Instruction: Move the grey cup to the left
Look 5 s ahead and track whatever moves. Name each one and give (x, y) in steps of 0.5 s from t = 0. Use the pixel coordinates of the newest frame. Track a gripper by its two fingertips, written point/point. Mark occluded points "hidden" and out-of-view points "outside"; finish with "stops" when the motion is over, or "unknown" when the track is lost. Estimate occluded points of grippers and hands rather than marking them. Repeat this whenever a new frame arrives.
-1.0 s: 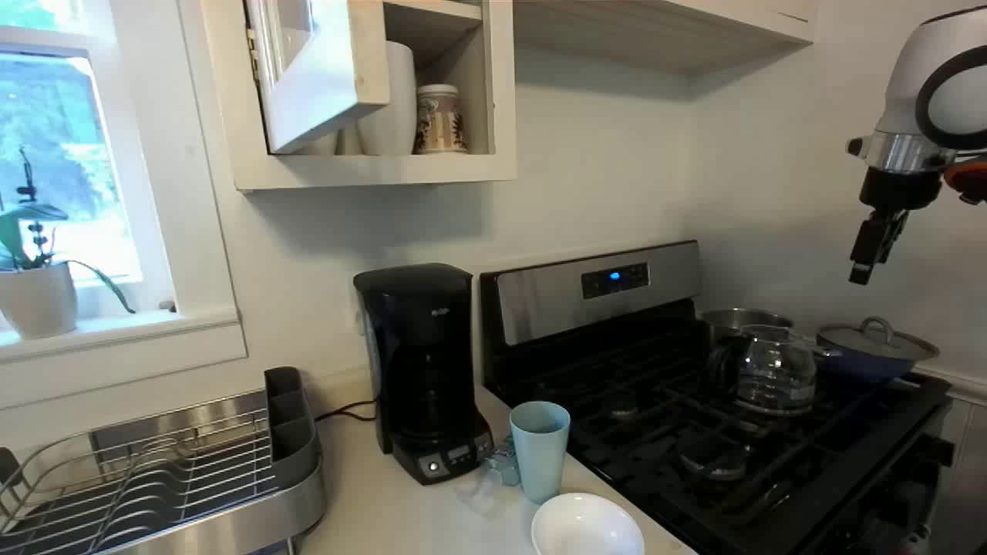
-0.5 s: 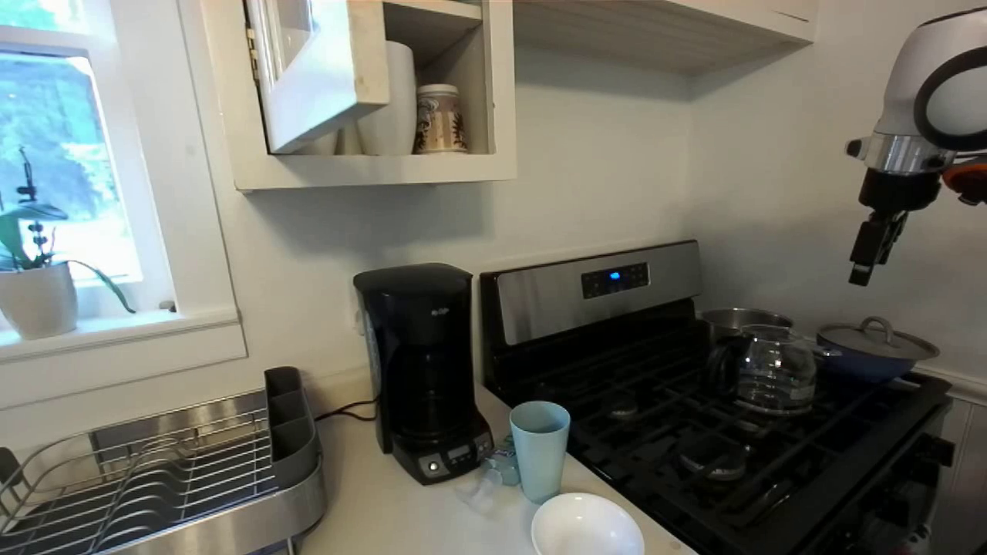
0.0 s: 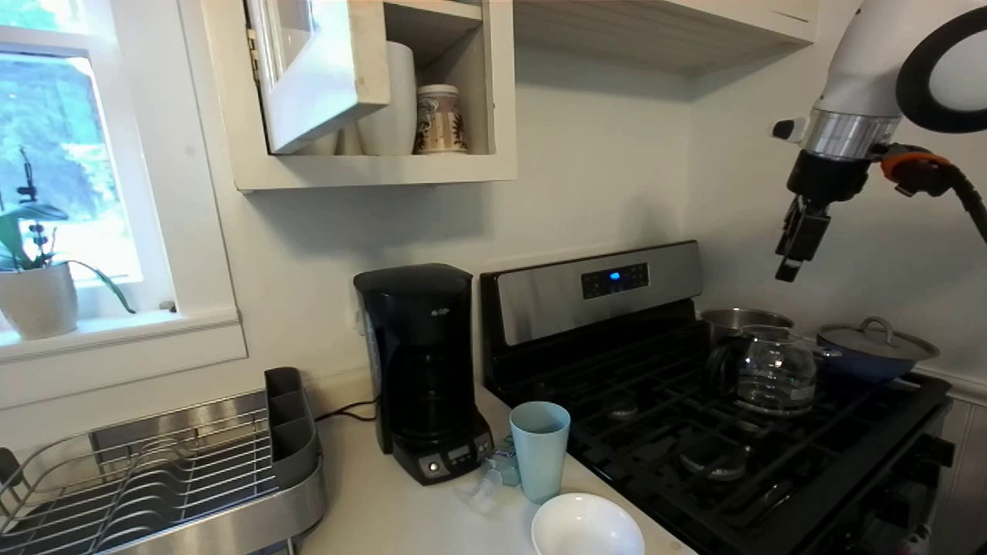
grey-blue cup: (540, 449) (540, 449) (540, 449) (540, 449) (540, 449) (540, 449) (540, 449) (540, 449) (540, 449) (531, 440) (481, 410)
gripper: (783, 254)/(783, 278) (691, 261)/(706, 291) (662, 269)/(683, 302) (630, 306)/(674, 348) (586, 359)/(641, 404) (569, 395)/(618, 439) (559, 410)/(604, 455) (554, 423)/(583, 456) (550, 431)/(570, 457) (548, 443)/(550, 445) (508, 405)/(510, 407)

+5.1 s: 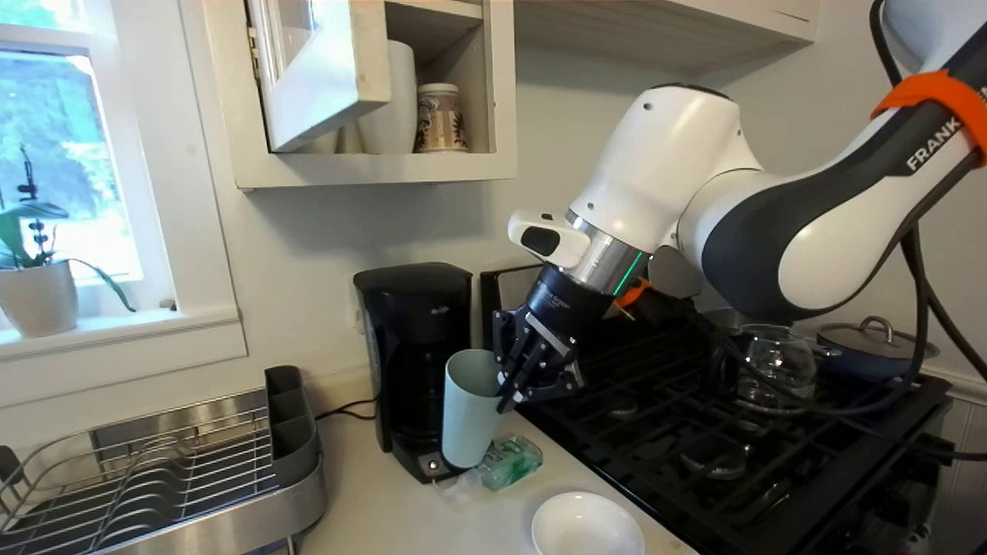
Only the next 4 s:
grey-blue cup: (473, 405) (427, 471) (407, 509) (362, 547) (350, 553) stops
gripper: (500, 406)/(502, 408) (456, 478)/(459, 481) (445, 499)/(448, 502) outside outside outside (315, 535)/outside (484, 480)/(574, 537) (592, 368)/(658, 399)

